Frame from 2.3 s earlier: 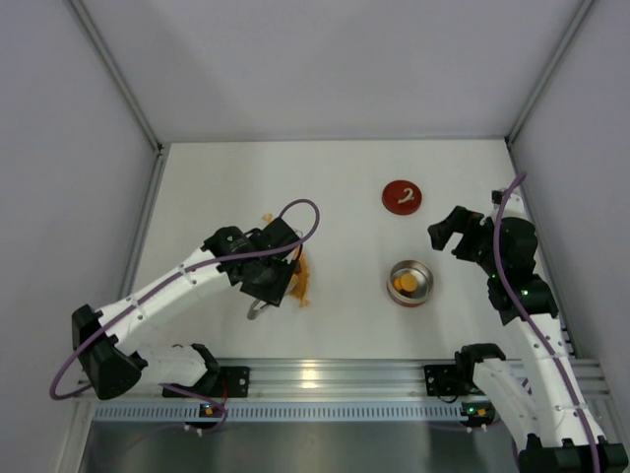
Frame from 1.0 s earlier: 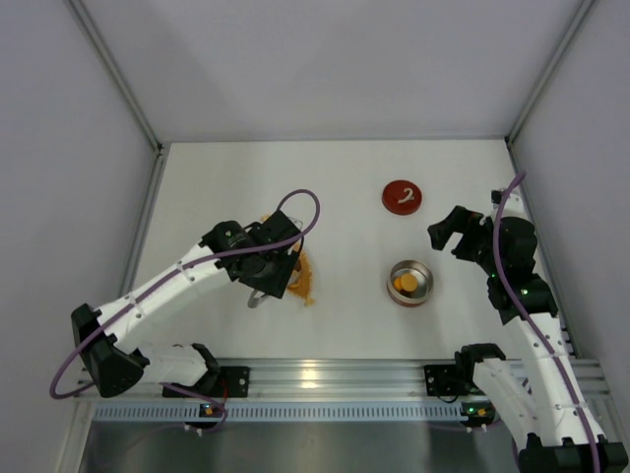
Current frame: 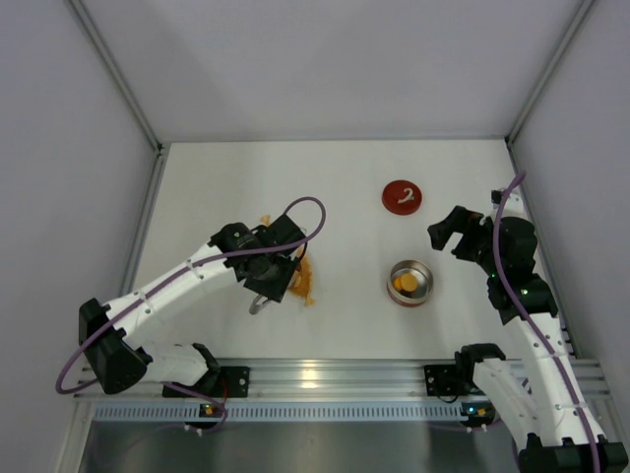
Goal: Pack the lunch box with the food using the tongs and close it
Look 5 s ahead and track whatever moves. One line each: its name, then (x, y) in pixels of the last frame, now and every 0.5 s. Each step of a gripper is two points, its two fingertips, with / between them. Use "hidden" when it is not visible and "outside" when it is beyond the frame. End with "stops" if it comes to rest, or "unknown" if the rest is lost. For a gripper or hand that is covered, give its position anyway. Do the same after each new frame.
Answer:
metal tongs: (276, 289) (275, 291) (276, 284) (277, 279) (316, 272) (370, 275) (383, 279) (392, 283) (370, 278) (299, 267) (286, 276)
round orange cookie: (293, 276) (294, 270) (296, 264) (298, 259) (343, 257) (399, 264) (411, 275) (416, 286) stops
robot's left gripper: (264, 292)/(277, 298) (267, 294)/(275, 298) (269, 288)/(277, 292) (271, 281)/(279, 285) (300, 273)/(308, 277) (365, 277)/(372, 282) (384, 286)/(391, 290) (384, 286)/(395, 293) (370, 271)/(383, 279) (284, 260)/(300, 264) (269, 279)/(285, 283)

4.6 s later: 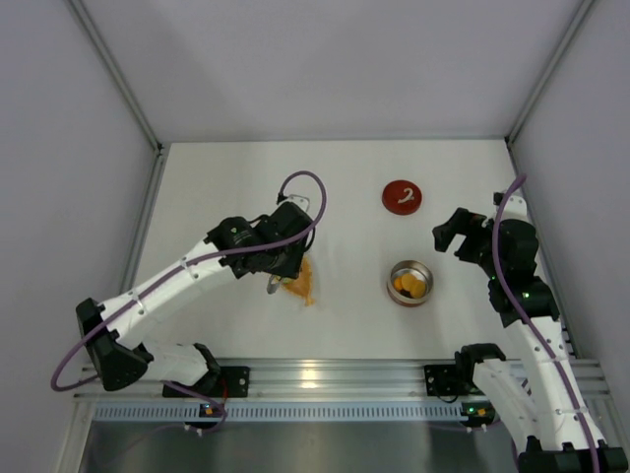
metal tongs: (289, 266) (285, 278) (283, 283) (283, 285) (283, 286) (284, 287) (285, 280) stops
robot's left gripper: (278, 264)/(294, 268) (269, 280)/(285, 285) (270, 286)/(286, 290) (271, 284)/(287, 288) (272, 286)/(287, 290) (276, 288)/(289, 292) (277, 282)/(286, 285) (279, 269)/(290, 271) (271, 283)/(287, 287) stops

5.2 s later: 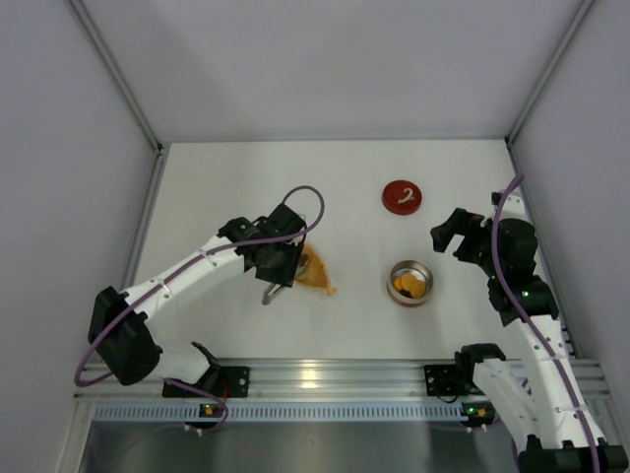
metal tongs: (286, 279) (288, 273) (303, 260) (364, 274) (372, 284) (370, 289) (367, 288) (344, 272) (296, 264) (274, 271) (275, 273)
reddish-brown food piece: (304, 260) (306, 255) (326, 239) (388, 257) (397, 270) (397, 277) stops
robot's left gripper: (276, 281)/(290, 284) (280, 276)/(289, 279) (291, 263)/(300, 266) (354, 273)/(363, 278) (364, 283)/(372, 288) (361, 288)/(371, 294) (361, 288)/(373, 297) (349, 271)/(362, 279) (284, 262)/(298, 266) (259, 275)/(273, 278) (264, 276)/(278, 280)

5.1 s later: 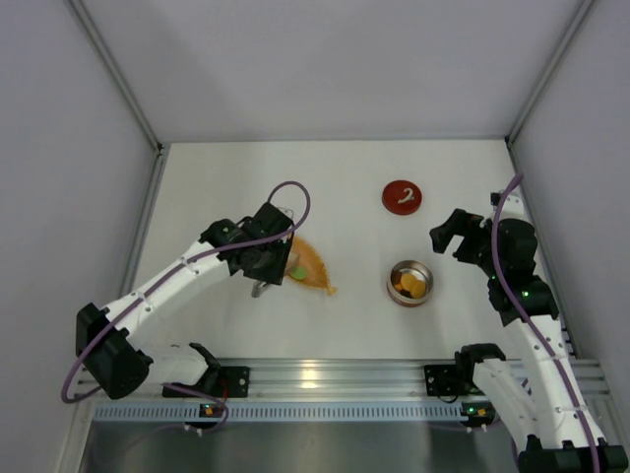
metal tongs: (276, 273) (276, 275) (277, 274) (279, 270) (281, 266) (284, 258) (330, 257) (372, 274) (388, 280) stops
white food piece: (290, 258) (292, 257) (292, 256) hidden (293, 254) (299, 244) (352, 239) (390, 253) hidden hidden hidden
robot's left gripper: (264, 277)/(279, 280) (266, 277)/(279, 280) (265, 276)/(281, 281) (269, 272)/(285, 276) (271, 270)/(283, 274) (276, 260)/(286, 263) (308, 253)/(318, 257) (370, 277)/(379, 283) (379, 279)/(388, 286) stops

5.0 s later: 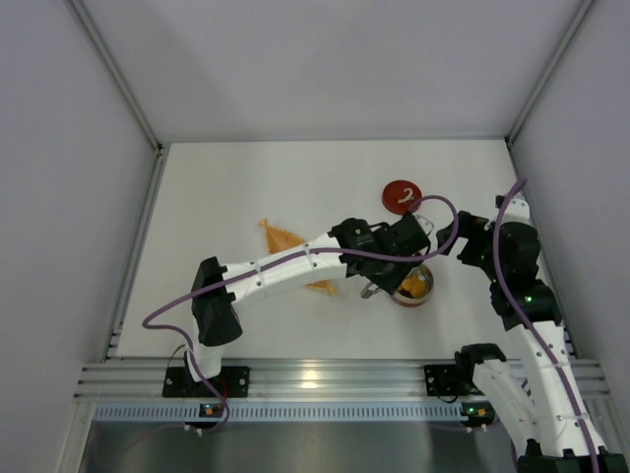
metal tongs: (392, 277) (358, 273) (314, 279) (286, 282) (285, 280) (287, 278) (290, 271) (309, 262) (372, 274) (388, 279) (392, 278)
round green cookie: hidden hidden hidden hidden hidden hidden (304, 261) (326, 247) (395, 263) (412, 271) (417, 273)
robot's left gripper: (379, 275)/(392, 285) (323, 259)/(338, 267) (276, 283)/(292, 289) (270, 281)/(288, 288) (270, 281)/(287, 288) (273, 283)/(287, 289) (278, 273)/(291, 278) (296, 257)/(309, 263) (362, 270)/(374, 278) (377, 278)/(388, 287) (382, 278)/(392, 286)

